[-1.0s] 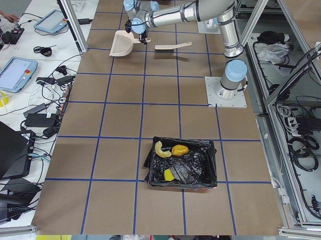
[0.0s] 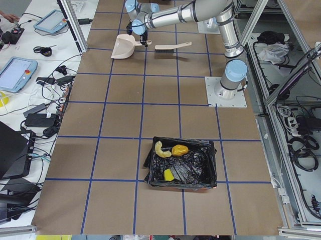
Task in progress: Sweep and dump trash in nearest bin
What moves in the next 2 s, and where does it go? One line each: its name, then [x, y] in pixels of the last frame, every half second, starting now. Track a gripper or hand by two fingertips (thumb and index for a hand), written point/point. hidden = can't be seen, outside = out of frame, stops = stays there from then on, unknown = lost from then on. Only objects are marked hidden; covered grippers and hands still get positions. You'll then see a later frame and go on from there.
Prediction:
human hand: [16, 17]/[20, 20] [13, 22]/[15, 25] [10, 27]/[10, 30] [7, 31]/[5, 35] [3, 32]/[2, 36]
robot's left gripper: [147, 46]/[147, 43] [148, 46]/[148, 43] [148, 45]/[148, 40] [145, 40]/[146, 30] [139, 37]/[141, 27]

